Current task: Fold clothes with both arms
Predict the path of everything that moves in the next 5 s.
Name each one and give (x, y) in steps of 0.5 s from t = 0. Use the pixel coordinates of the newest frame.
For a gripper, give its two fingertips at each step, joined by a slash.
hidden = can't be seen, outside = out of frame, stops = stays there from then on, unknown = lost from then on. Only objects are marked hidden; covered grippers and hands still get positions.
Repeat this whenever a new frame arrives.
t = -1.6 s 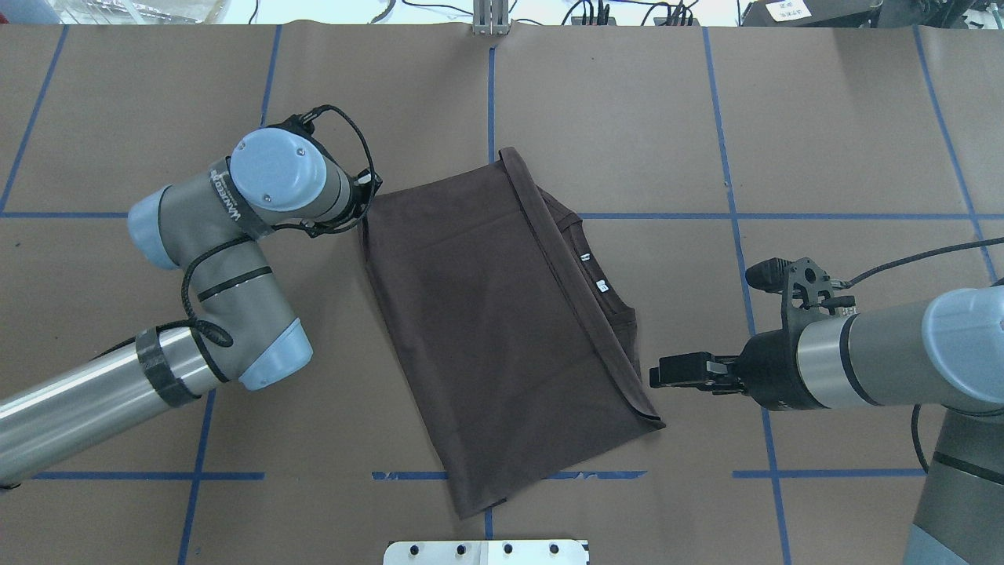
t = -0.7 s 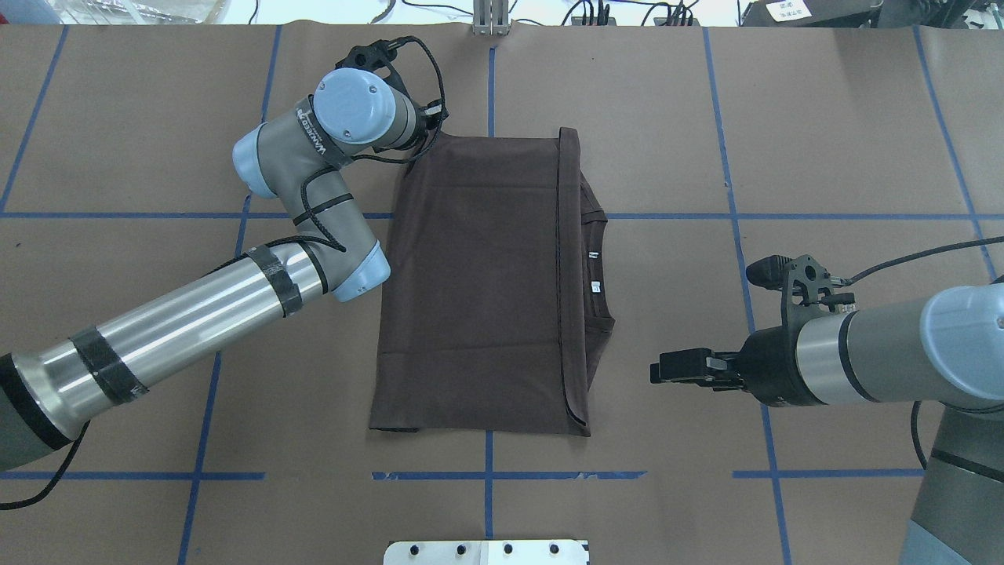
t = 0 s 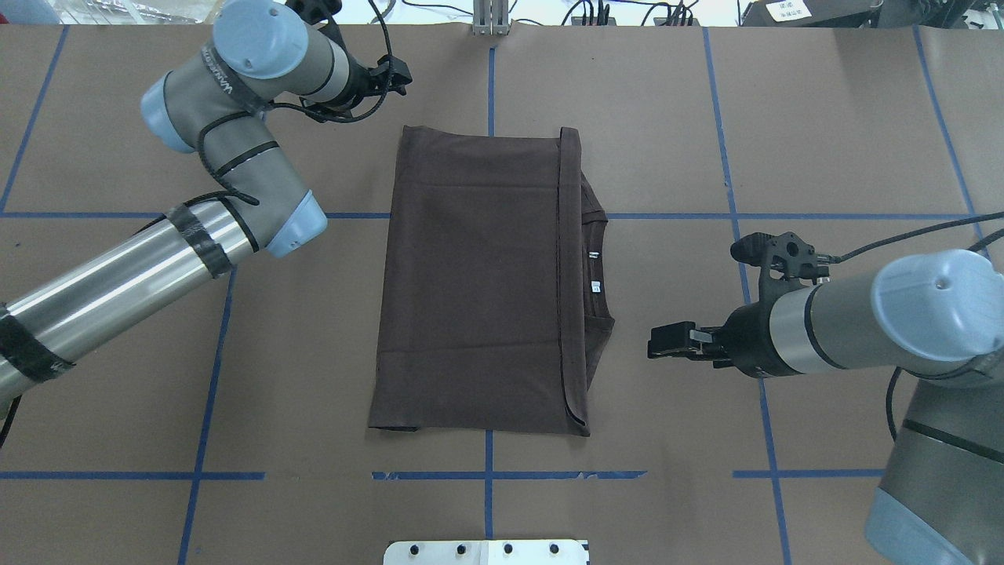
robot's left gripper: (349, 114)/(398, 93) (318, 137)/(374, 116) (319, 147)/(375, 126) stops
robot's right gripper: (648, 349)/(708, 358) (556, 337)/(619, 341) (551, 393)/(614, 389) (562, 406)/(623, 397) (562, 406)/(622, 396) (570, 407)/(630, 396) (584, 399)/(643, 390) (627, 402)/(689, 393) (593, 367)/(654, 357) (562, 357)/(621, 347) (564, 373)/(622, 363)

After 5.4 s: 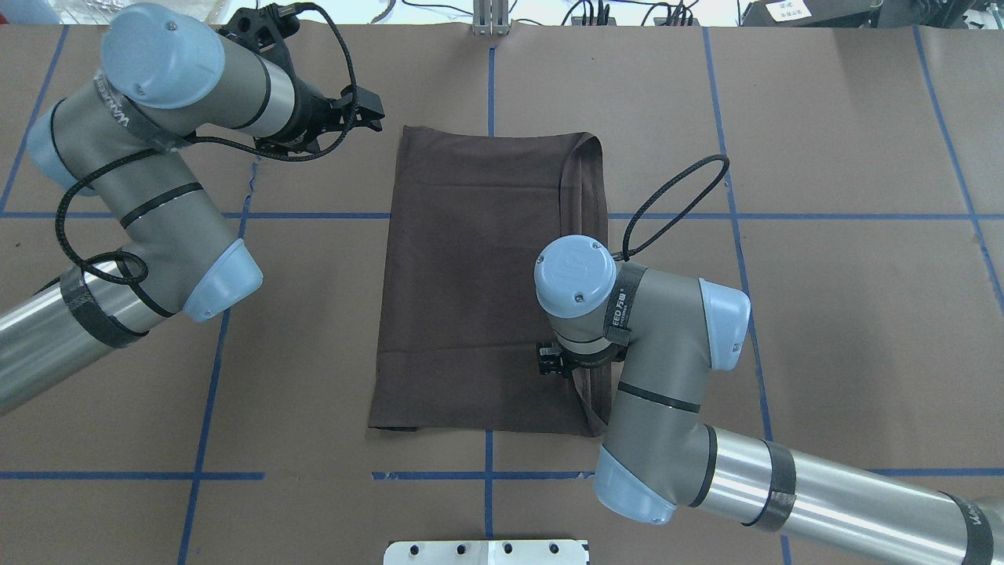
robot's left gripper: (322, 146)/(378, 125) (323, 145)/(379, 124) (324, 145)/(380, 124) (326, 153)/(382, 132) (335, 279)/(387, 249) (355, 408)/(404, 371) (367, 442)/(413, 407) (369, 430)/(407, 401) (374, 422)/(400, 402) (389, 413)/(390, 412) (391, 415)/(392, 414)
robot's right gripper: (569, 373)/(628, 363) (582, 370)/(641, 361) (619, 360)/(678, 351) (644, 311)/(708, 305) (617, 292)/(684, 291) (597, 306)/(664, 309) (590, 312)/(657, 315) (589, 312)/(655, 315) (589, 311)/(655, 315) (588, 311)/(655, 315) (571, 333)/(634, 356)

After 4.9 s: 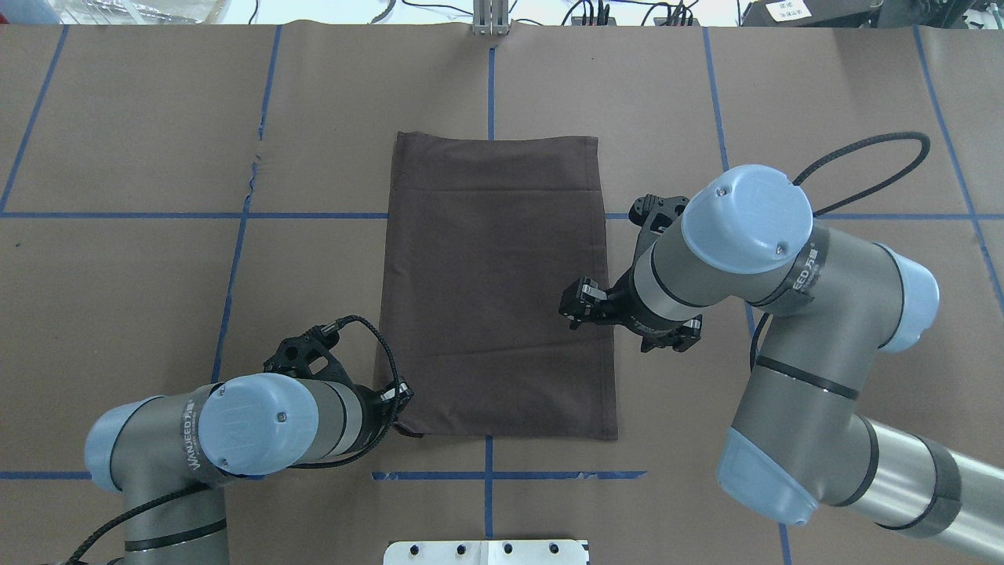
robot's left gripper: (391, 415)/(392, 414) (391, 417)/(392, 416) (391, 417)/(393, 416) (392, 416)/(394, 415) (392, 416)/(393, 415) (392, 415)/(394, 414) (392, 414)/(393, 413) (391, 413)/(393, 412) (391, 413)/(393, 412) (390, 415)/(392, 413) (393, 446)/(394, 445)
robot's right gripper: (574, 327)/(639, 348) (553, 385)/(609, 416) (559, 388)/(612, 419) (564, 392)/(617, 421) (566, 397)/(620, 426) (567, 401)/(620, 430) (567, 401)/(619, 429) (569, 398)/(609, 420) (580, 402)/(588, 407) (575, 400)/(578, 402) (579, 416)/(582, 418)

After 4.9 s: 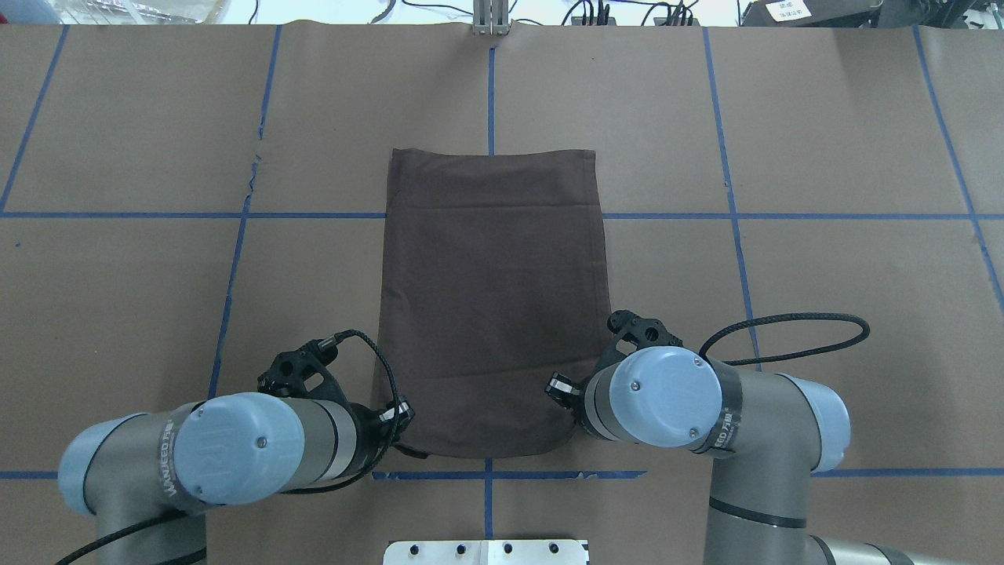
dark brown T-shirt: (494, 306) (484, 323) (478, 319) (480, 291) (480, 278) (478, 266) stops
robot's left gripper: (393, 437)/(394, 436) (389, 499)/(391, 498) (375, 417)/(376, 416) (369, 279)/(371, 278) (339, 174)/(357, 164) (292, 145)/(346, 125) (220, 129)/(279, 120) outside/(57, 97) outside outside outside
robot's right gripper: (578, 411)/(581, 413) (581, 441)/(584, 443) (568, 359)/(571, 360) (557, 256)/(559, 258) (543, 172)/(558, 181) (553, 123)/(601, 148) (643, 101)/(700, 116) (924, 104)/(985, 104) outside outside outside

